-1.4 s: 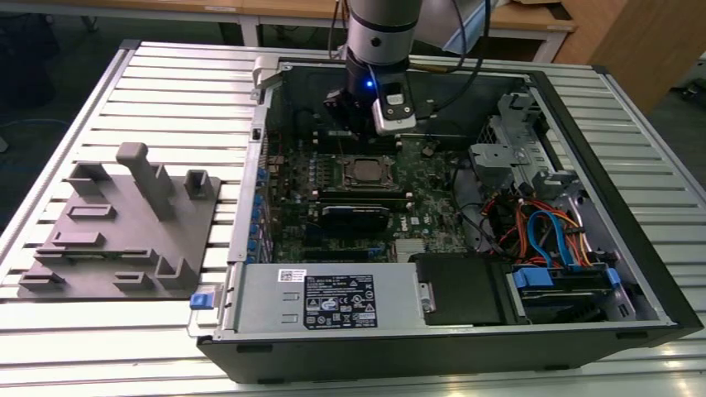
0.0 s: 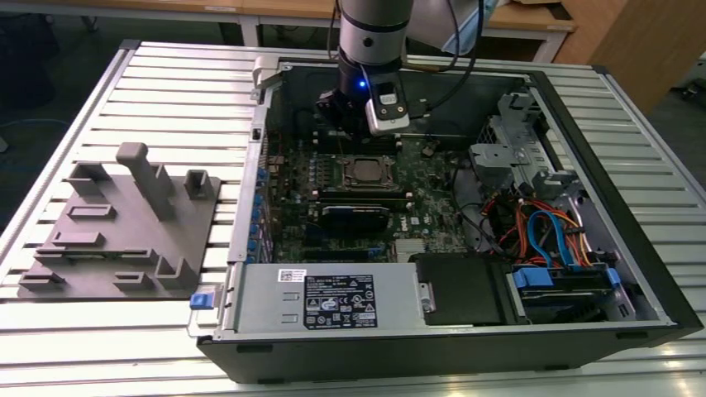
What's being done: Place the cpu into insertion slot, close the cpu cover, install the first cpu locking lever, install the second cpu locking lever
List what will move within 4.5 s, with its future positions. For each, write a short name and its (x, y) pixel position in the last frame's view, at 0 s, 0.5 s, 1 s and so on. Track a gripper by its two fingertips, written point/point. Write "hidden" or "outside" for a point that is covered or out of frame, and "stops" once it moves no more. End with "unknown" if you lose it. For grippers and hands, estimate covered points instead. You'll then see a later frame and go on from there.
gripper: (355, 156)/(355, 156) (355, 156)/(355, 156) (355, 156)/(355, 156) (353, 156)/(353, 156) (353, 157)/(353, 156) (349, 157)/(349, 157) (343, 156)/(343, 156) (342, 156)/(342, 156) stops

